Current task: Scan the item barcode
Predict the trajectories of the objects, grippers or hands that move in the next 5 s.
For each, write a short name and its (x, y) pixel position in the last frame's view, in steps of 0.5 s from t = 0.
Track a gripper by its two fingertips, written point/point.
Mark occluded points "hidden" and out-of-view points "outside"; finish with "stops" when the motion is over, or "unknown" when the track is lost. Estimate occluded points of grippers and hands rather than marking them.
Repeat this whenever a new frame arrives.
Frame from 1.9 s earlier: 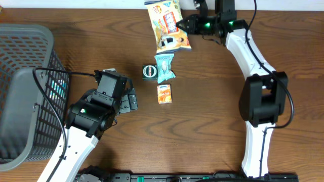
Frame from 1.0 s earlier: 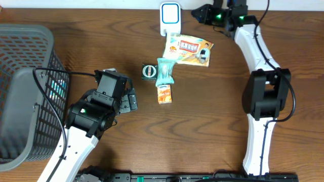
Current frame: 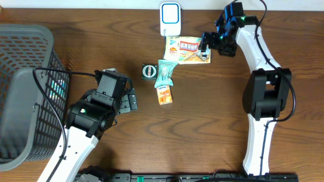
yellow snack bag: (188, 50) (188, 50) (235, 56) (314, 77) (318, 84) stops
robot's right gripper: (199, 48)/(219, 53) (200, 52)/(200, 52) (257, 41)/(257, 41) outside (312, 52)/outside (228, 45)/(245, 51) (177, 76)/(196, 74) (160, 96)/(179, 91) (155, 96)/(174, 89) (162, 101)/(181, 92) (169, 98)/(179, 94)

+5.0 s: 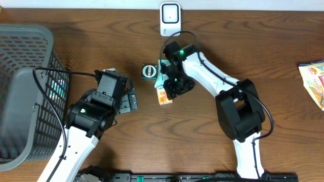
small orange packet: (165, 95) (165, 97) (168, 93) (174, 82) (181, 70) (184, 64) (185, 67) (192, 69) hidden hidden hidden
robot's right gripper: (169, 98)/(179, 94) (165, 98)/(169, 97) (171, 99)/(171, 99) (180, 75)/(180, 75) (187, 65)/(187, 65) (186, 66)/(186, 66) (183, 73)/(183, 73) (196, 60)/(196, 60) (182, 24)/(182, 24) (182, 13)/(182, 13) outside

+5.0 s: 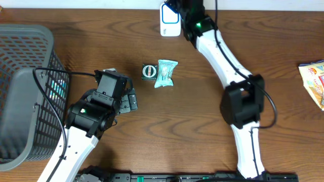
teal wipes pouch: (166, 73) (166, 73) (166, 73) (166, 73) (166, 73) (166, 73) (166, 73) (166, 73) (166, 74) (168, 76) (182, 73)
robot's right gripper: outside (173, 7)/(173, 7) outside (285, 15)/(285, 15) (297, 43)/outside (258, 35)/(277, 43) (193, 60)/(209, 63) (166, 73)/(184, 72) (163, 76)/(176, 76) (168, 79)/(168, 79) (187, 78)/(187, 78)

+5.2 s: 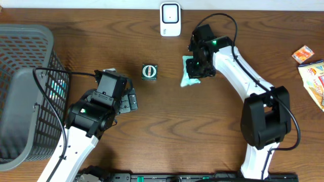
teal wipes pouch: (190, 71) (196, 77) (196, 77) (197, 78) (198, 78) (198, 77) (196, 77) (194, 78) (204, 83) (203, 84) (200, 84)
robot's right gripper: (192, 75)/(193, 75) (186, 77)/(201, 74) (183, 80)/(199, 76) (188, 83)/(200, 78) (197, 81)/(203, 79) (198, 82)/(199, 82) (188, 69)/(188, 70) (194, 82)/(194, 82) (210, 78)/(217, 82) (207, 77)/(221, 81) (202, 82)/(202, 82)

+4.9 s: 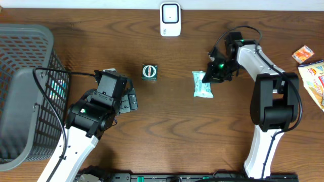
teal wipes pouch: (202, 84) (189, 82) (185, 71) (188, 73) (192, 77) (196, 80) (196, 81) (196, 81) (187, 85) stops
robot's right gripper: (204, 81)/(205, 81) (191, 77)/(191, 77) (186, 66)/(186, 66) (188, 68)/(189, 68) (194, 75)/(205, 74) (190, 78)/(199, 76) (185, 83)/(197, 79) (193, 83)/(193, 83) (182, 90)/(183, 90) (178, 77)/(200, 68) (208, 69)/(232, 68)

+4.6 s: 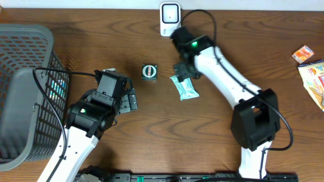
small green tissue pack: (57, 89) (57, 89) (57, 89) (57, 89) (57, 89) (57, 89) (56, 90) (55, 92) (49, 91) (11, 61) (81, 65)
robot's left gripper: (103, 100)/(130, 95) (103, 100)/(130, 95) (106, 94)/(133, 89) (97, 72)/(125, 65) outside/(0, 52) (14, 96)/(29, 73) (35, 103)/(48, 82) (50, 97)/(59, 87) (43, 90)/(44, 89) (5, 63)/(5, 62) (116, 50)/(117, 49)
robot's right gripper: (184, 76)/(207, 68) (212, 68)/(236, 68) (203, 61)/(226, 67) (199, 60)/(221, 67) stops

